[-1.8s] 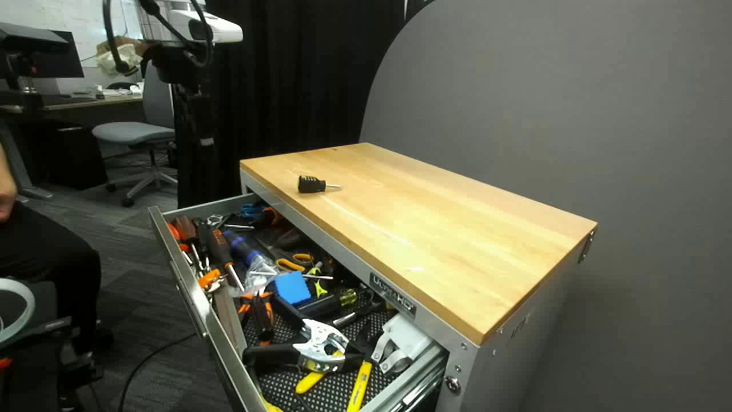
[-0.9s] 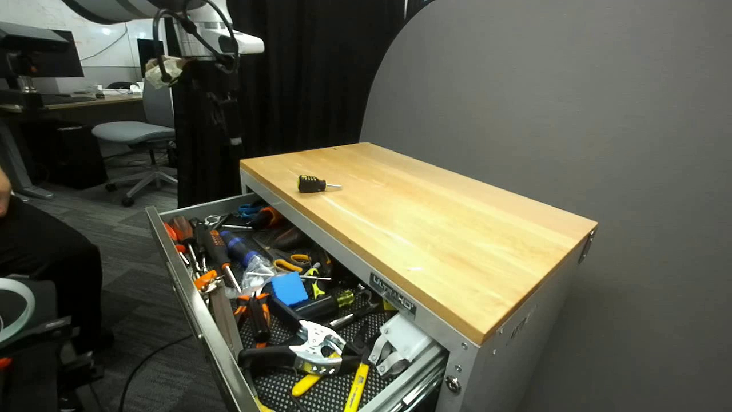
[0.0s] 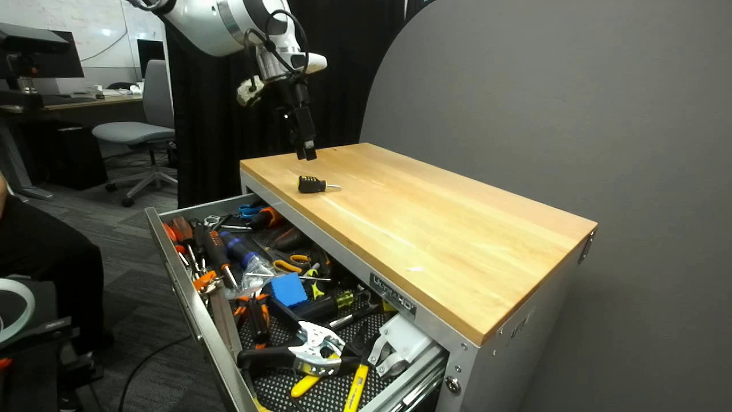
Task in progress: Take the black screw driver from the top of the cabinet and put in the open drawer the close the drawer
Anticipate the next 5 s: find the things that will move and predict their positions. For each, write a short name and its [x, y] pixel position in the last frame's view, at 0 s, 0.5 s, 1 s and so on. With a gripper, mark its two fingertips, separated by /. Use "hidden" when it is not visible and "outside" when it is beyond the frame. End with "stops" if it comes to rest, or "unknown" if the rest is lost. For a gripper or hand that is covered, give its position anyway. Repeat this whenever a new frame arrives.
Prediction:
black stubby screwdriver: [315, 184] [315, 184] [312, 185] [310, 185] [306, 188] [286, 197] [263, 227] [241, 268] [233, 282] stops
gripper: [312, 160]/[303, 159] [324, 188]/[316, 186] [319, 192]/[316, 191] [309, 194]/[308, 192] [306, 194]/[305, 192] [286, 203]/[288, 201] [252, 219]/[256, 217] [255, 230]/[258, 222] [247, 268]/[248, 252] [248, 271]/[245, 250] [273, 285]/[265, 261]

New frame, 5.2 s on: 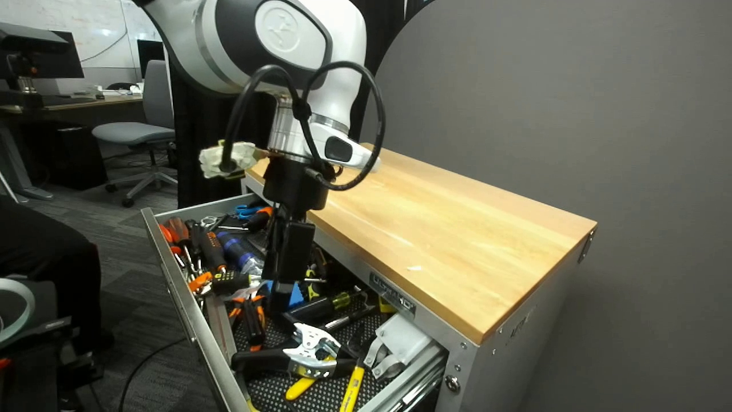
black stubby screwdriver: [233, 282] [233, 282] hidden hidden hidden hidden hidden hidden [293, 258] [293, 257] hidden
wide metal tool drawer: [284, 307] [284, 307] [281, 308] [278, 309] [274, 310] [282, 308] [294, 305] [310, 300] [322, 298] [324, 297] [330, 295]
gripper: [277, 309]/[270, 280] outside/[249, 360] outside outside outside outside outside [305, 395]/[305, 395] [296, 353]/[297, 353] [292, 348]/[292, 348] [298, 333]/[298, 332]

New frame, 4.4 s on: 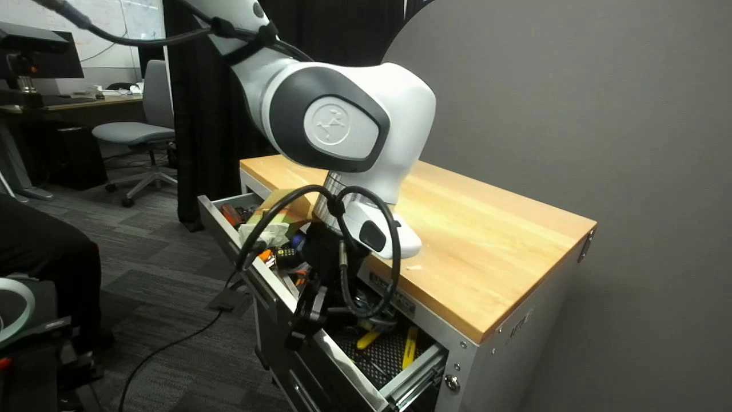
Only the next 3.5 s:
wide metal tool drawer: [323, 298] [329, 295] [336, 293] [341, 291] stops
gripper: [292, 348]/[292, 348] [296, 338]/[296, 338] [303, 311]/[303, 311] [314, 298]/[315, 297] [314, 287]/[314, 287] [318, 254]/[318, 254] [305, 254]/[306, 248] [271, 231]/[266, 208]

